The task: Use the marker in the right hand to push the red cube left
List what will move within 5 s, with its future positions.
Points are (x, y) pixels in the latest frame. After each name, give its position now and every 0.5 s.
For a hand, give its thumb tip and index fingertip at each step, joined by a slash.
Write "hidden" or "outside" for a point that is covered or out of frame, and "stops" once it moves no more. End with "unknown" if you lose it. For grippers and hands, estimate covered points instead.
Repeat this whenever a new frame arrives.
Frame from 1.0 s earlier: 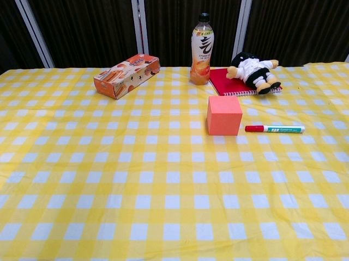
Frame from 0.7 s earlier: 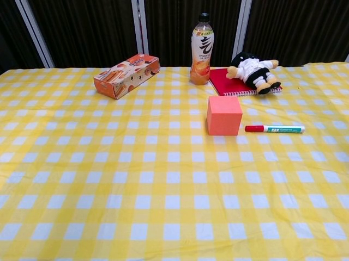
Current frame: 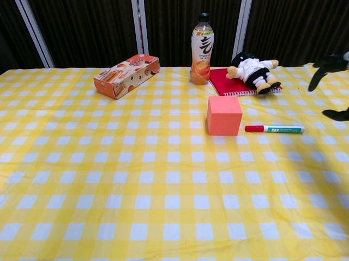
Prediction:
red cube: (224, 115) (224, 115) (224, 115) (224, 115) (224, 115) (224, 115) (224, 115) (223, 115) (219, 115) (191, 119) (176, 121)
marker with red cap: (275, 129) (275, 129) (275, 129) (275, 129) (275, 129) (274, 125) (277, 116) (287, 106) (268, 110) (236, 114) (224, 119)
right robot hand: (323, 113)/(310, 90) (275, 122)/(267, 100) (275, 128)/(270, 110) (275, 132)/(270, 116) (271, 132)/(270, 121) (271, 129)/(270, 122) (274, 119)/(273, 113) (284, 109)/(284, 103) (265, 113)/(264, 107) (233, 117)/(232, 111) (221, 123)/(220, 116)

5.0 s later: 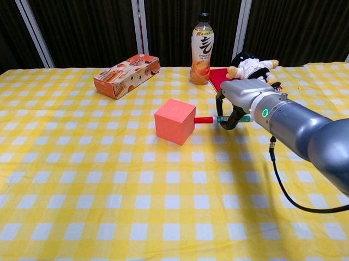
red cube: (176, 121) (176, 121) (156, 124) (137, 130) (130, 134) (130, 134) (115, 135) (103, 138) (98, 139) stops
marker with red cap: (224, 119) (242, 116) (208, 115) (187, 121) (195, 122) (197, 128) (164, 132) (170, 127) (219, 114) (297, 119) (304, 128)
right robot hand: (221, 123)/(220, 116) (239, 119)/(238, 113) (205, 118)/(206, 112) (185, 124)/(185, 117) (193, 126)/(193, 119) (194, 132)/(194, 126) (164, 136)/(163, 129) (169, 131)/(168, 123) (217, 118)/(217, 110) (295, 122)/(292, 113) (310, 126)/(301, 112)

